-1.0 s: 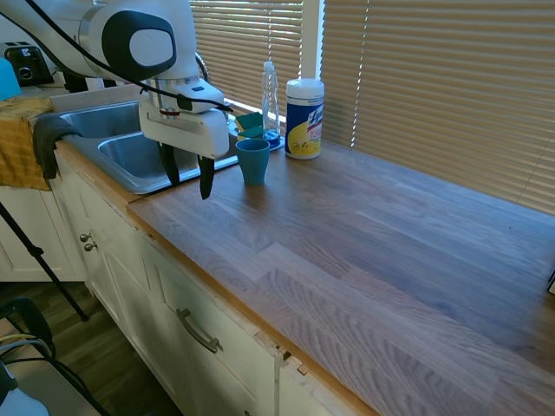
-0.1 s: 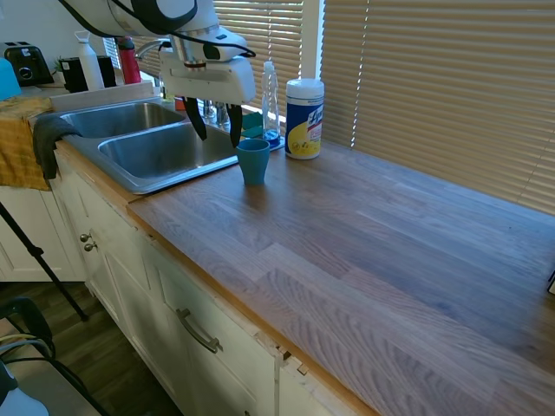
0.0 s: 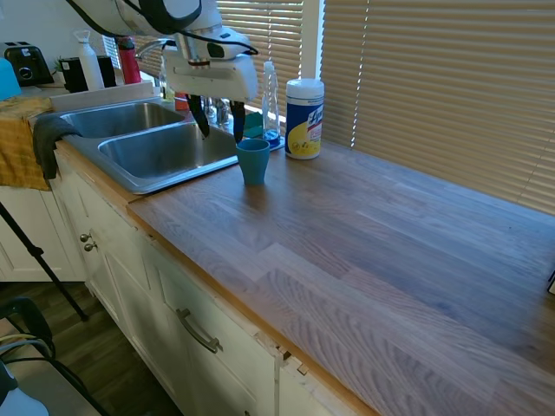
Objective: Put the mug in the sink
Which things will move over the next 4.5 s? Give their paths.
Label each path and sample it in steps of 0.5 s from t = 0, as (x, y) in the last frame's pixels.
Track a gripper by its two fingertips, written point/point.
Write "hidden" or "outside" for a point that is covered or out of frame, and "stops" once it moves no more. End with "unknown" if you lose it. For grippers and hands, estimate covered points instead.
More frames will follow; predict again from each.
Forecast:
teal mug: (253, 160) (253, 160) (253, 160) (253, 160) (253, 159) (250, 157) (217, 138) (193, 149) hidden hidden
gripper: (240, 141)/(210, 134) (251, 137)/(223, 132) (257, 163)/(231, 158) (253, 166)/(231, 161) (248, 167)/(238, 165) (243, 161)/(243, 161) (210, 140)/(210, 140) (178, 142)/(178, 142) (183, 180)/(183, 180) (188, 194)/(188, 194)

